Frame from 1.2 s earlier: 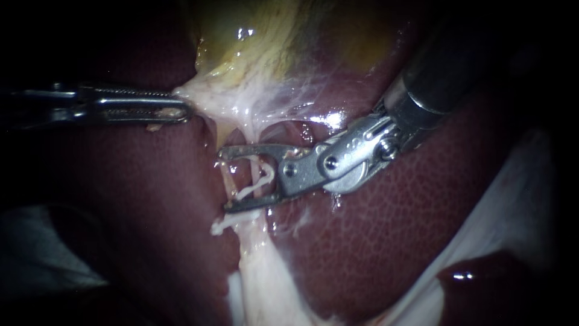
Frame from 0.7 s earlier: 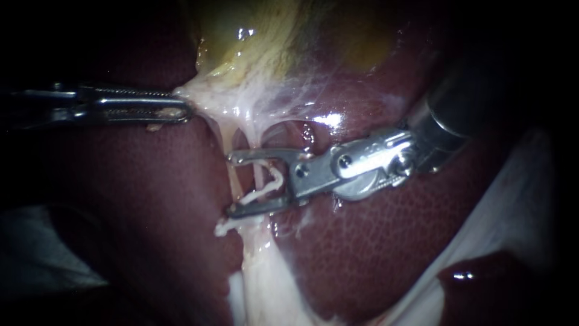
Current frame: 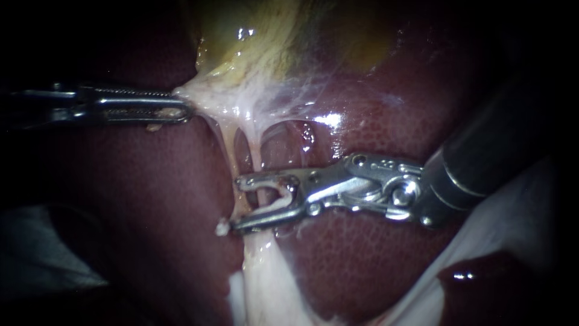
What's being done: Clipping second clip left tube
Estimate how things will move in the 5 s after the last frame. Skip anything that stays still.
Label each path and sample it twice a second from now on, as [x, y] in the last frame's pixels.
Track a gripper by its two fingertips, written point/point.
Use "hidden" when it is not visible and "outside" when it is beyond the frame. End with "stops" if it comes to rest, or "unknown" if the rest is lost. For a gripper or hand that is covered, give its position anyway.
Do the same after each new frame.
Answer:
white surgical clip: [268, 198] [272, 198] [262, 204] [251, 211] [244, 216] [252, 216] [259, 216] [255, 220] [248, 225] [240, 226] [231, 227]
white surgical clip: [237, 225] [238, 225] [235, 227] [232, 229] [231, 231] [234, 233] [238, 234] [236, 237] [233, 241] [230, 244] [227, 247]
right gripper: [236, 183]/[232, 227] [245, 187]/[239, 224] [232, 196]/[228, 231] [219, 205]/[217, 238] [210, 211]/[211, 244] [217, 209]/[222, 245] [224, 207]/[232, 245] [220, 210]/[230, 250] [213, 214]/[225, 256] [205, 219]/[214, 251] [197, 225]/[203, 246]

